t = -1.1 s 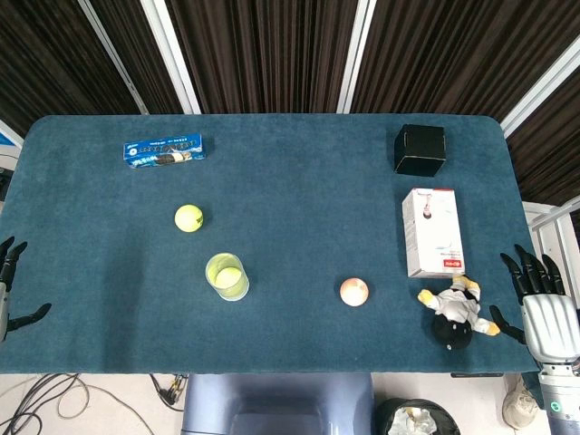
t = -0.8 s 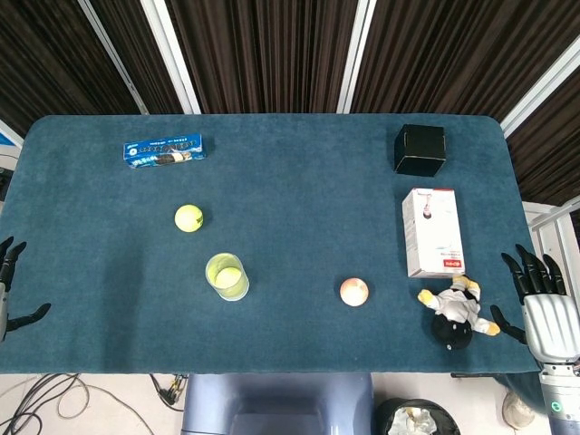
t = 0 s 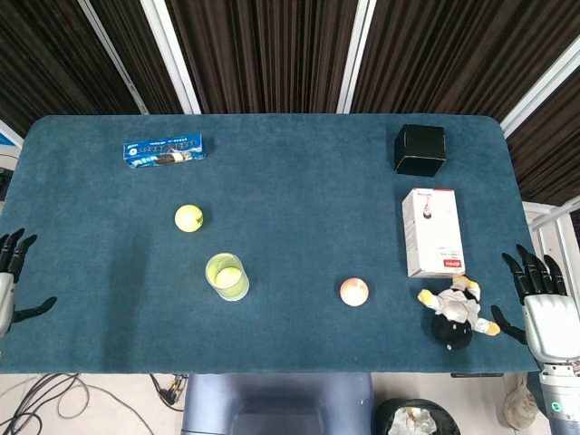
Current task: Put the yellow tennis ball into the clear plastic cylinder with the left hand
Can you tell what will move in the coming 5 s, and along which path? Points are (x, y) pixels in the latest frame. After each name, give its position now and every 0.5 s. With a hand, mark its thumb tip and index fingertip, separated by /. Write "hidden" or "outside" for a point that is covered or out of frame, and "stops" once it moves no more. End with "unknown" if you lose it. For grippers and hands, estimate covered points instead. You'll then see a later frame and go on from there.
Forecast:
yellow tennis ball: (188, 218) (188, 218) (188, 218) (188, 218) (188, 218) (183, 218) (174, 219) (178, 208) (199, 230) (218, 259) (224, 270)
left robot hand: (56, 298)/(36, 236) (106, 256)/(110, 194) (142, 238)/(151, 182) (177, 233)/(188, 180) (192, 238)/(204, 196) (191, 233)/(201, 202) (182, 232)/(192, 203) (189, 220)/(194, 191) (209, 245)/(217, 215) (225, 274)/(237, 246) (225, 286)/(243, 255)
right robot hand: (493, 306)/(503, 254) (489, 307)/(498, 256) (489, 306)/(498, 255) (491, 306)/(499, 255) (495, 306)/(504, 254) (496, 305)/(506, 254) (496, 306)/(506, 255) (497, 306)/(507, 255) (497, 306)/(508, 254) (500, 305)/(511, 253) (503, 304)/(516, 252)

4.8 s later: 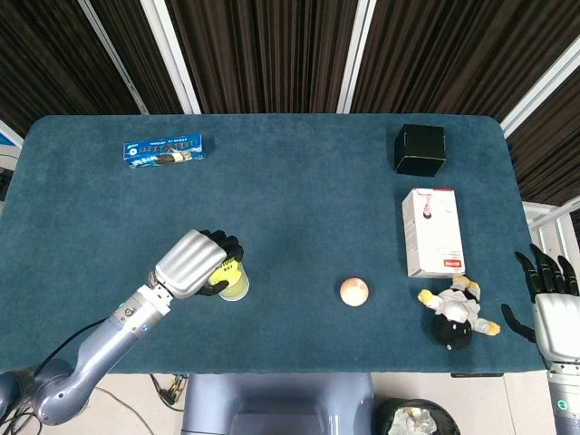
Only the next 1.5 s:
left robot hand: (227, 284)/(241, 256) (222, 290)/(245, 253) (194, 274)/(215, 226) (98, 279)/(102, 220)

